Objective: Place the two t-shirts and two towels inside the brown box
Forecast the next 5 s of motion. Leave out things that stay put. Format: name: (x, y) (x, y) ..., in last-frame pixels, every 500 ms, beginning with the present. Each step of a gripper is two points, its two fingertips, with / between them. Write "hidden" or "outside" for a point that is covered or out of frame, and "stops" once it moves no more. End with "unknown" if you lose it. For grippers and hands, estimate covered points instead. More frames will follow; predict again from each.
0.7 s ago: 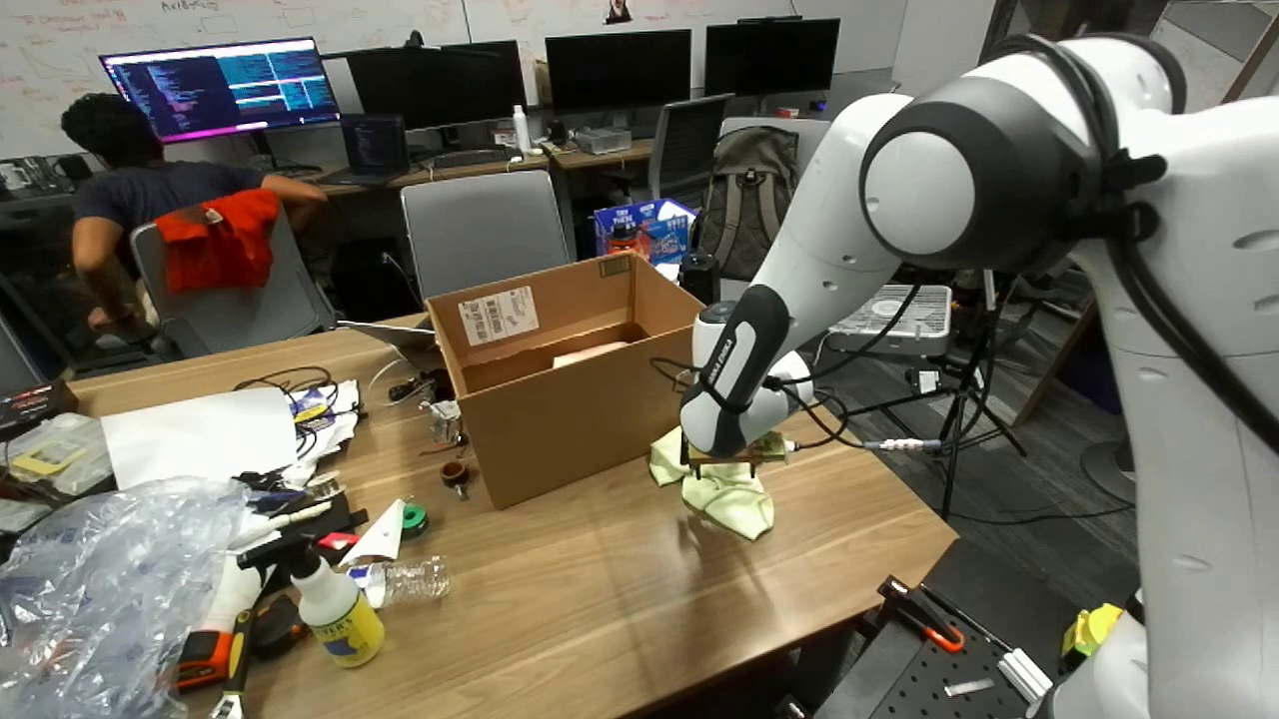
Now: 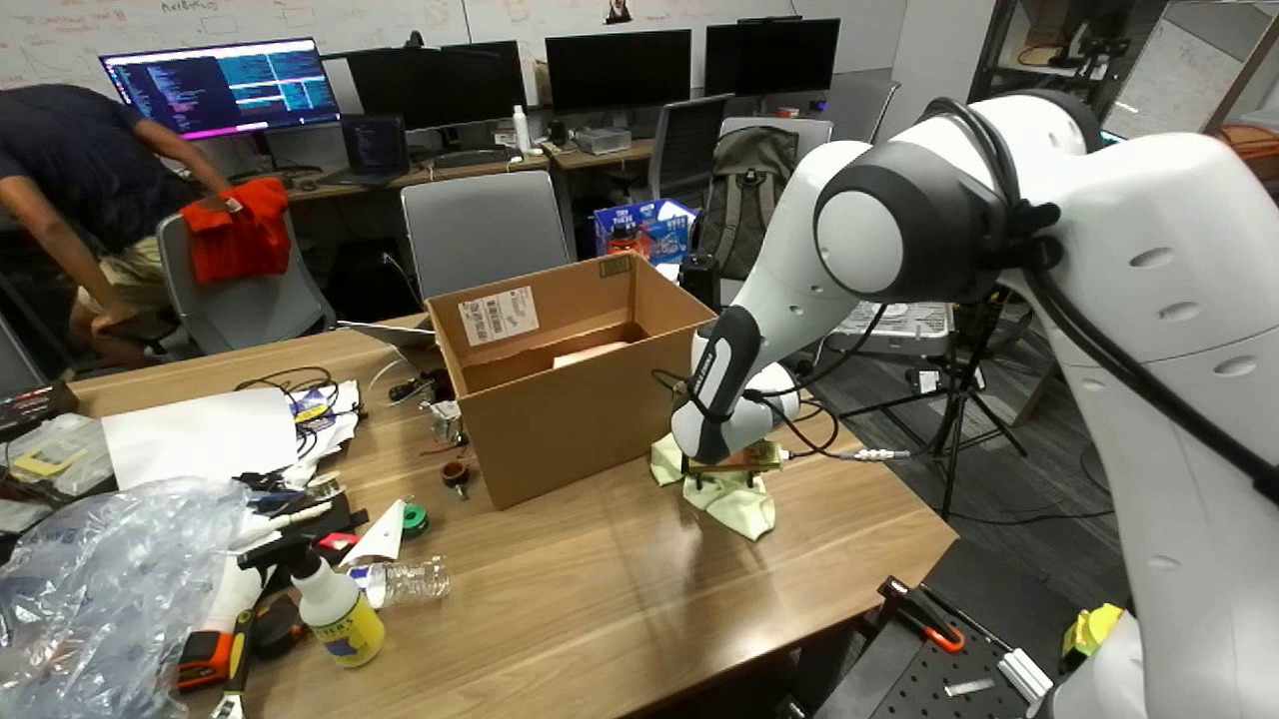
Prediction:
light green towel: (715, 481) (712, 477) (710, 460) (688, 410) (651, 342) (615, 273) (598, 283) (587, 311) (575, 340) hidden hidden
gripper: (749, 483)/(702, 486) (735, 479)/(707, 480) (722, 457)/(717, 457) (715, 391)/(709, 392) (684, 292)/(679, 294) (631, 227)/(625, 229) (592, 227)/(587, 229) (576, 238)/(571, 239) (583, 231)/(562, 239) (599, 224)/(550, 244) (602, 229)/(550, 252)

